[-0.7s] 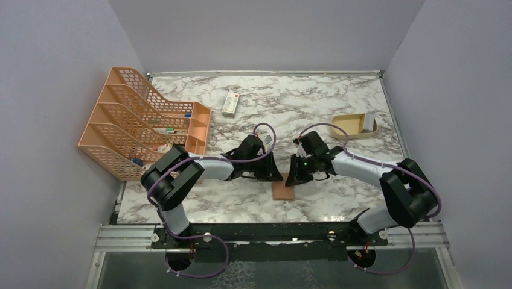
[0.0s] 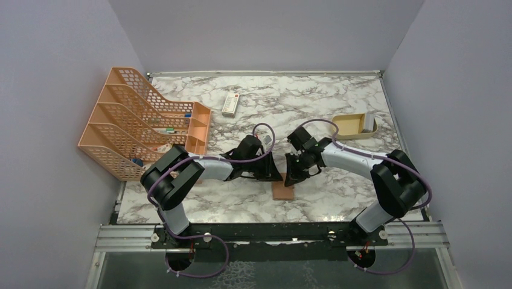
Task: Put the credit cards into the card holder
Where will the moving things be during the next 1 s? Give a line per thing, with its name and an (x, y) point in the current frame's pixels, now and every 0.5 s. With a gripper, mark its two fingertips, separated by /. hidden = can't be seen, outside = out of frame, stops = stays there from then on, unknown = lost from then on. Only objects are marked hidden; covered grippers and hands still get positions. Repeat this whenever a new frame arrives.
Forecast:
robot's left gripper: (279, 179)/(282, 178) (266, 162)/(275, 160) (242, 137)/(262, 137)
robot's right gripper: (287, 186)/(288, 186) (285, 174)/(291, 174) (293, 147)/(313, 145)

